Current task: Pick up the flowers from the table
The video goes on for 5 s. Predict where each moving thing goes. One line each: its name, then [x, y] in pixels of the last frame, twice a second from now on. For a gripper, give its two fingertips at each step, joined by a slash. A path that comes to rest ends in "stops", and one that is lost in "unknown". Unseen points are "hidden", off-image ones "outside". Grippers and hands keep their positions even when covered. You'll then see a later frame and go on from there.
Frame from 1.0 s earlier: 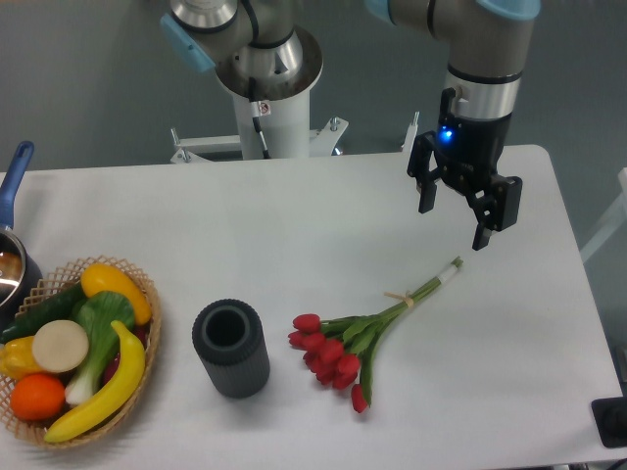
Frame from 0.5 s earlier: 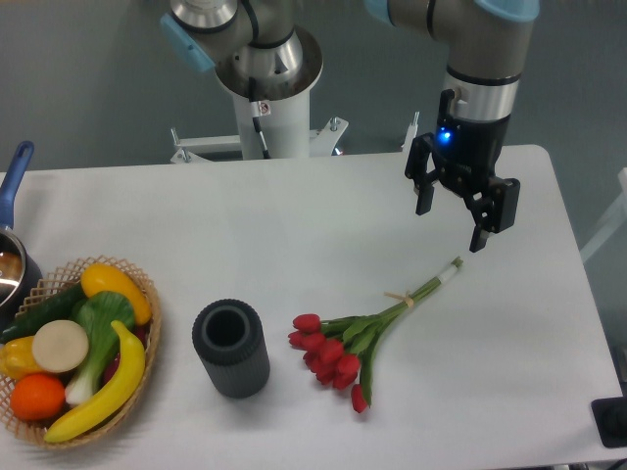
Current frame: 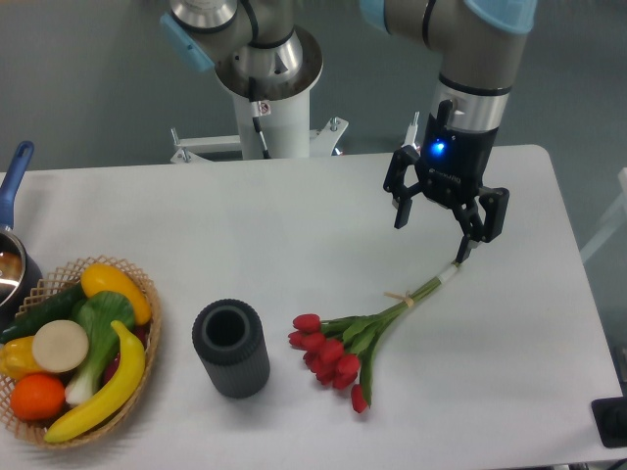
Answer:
gripper: [459, 259]/[402, 228] [448, 290]/[389, 261] [444, 311]/[391, 280] [406, 327]/[362, 291] [407, 331]/[365, 296] [408, 325]/[368, 291] [404, 337]/[365, 304] [399, 337]/[360, 303] [390, 335]/[352, 301] [387, 335]/[354, 305] [383, 332]/[359, 311]

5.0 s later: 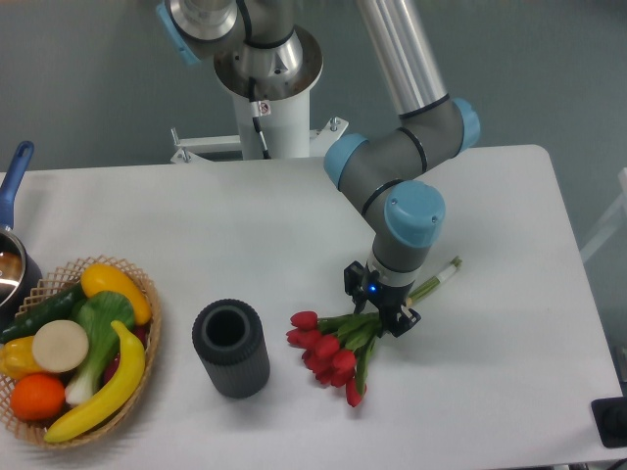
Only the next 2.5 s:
bouquet of red tulips: [358, 332] [360, 335] [354, 340] [344, 350] [341, 322] [353, 296]
gripper: [383, 332]/[359, 311] [384, 330]/[367, 316] [385, 335]/[367, 321] [385, 345]/[362, 331] [377, 311]/[350, 297] [398, 293]/[369, 280]

